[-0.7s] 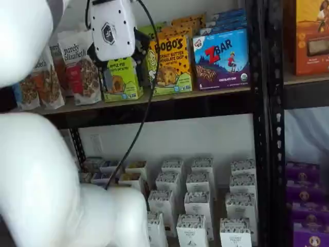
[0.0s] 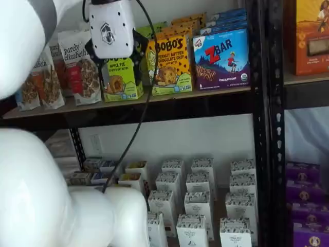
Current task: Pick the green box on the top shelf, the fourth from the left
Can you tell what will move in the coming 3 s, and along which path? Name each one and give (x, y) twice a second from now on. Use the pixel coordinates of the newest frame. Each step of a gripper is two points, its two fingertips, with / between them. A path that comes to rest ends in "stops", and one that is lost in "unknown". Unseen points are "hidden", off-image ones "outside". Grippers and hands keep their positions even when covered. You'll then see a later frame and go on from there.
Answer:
white gripper with black fingers: (103, 89)/(138, 85) (105, 81)/(137, 78) (108, 71)/(138, 69) (107, 61)/(136, 58) (105, 55)/(132, 52) (104, 51)/(131, 49) (103, 49)/(130, 47)

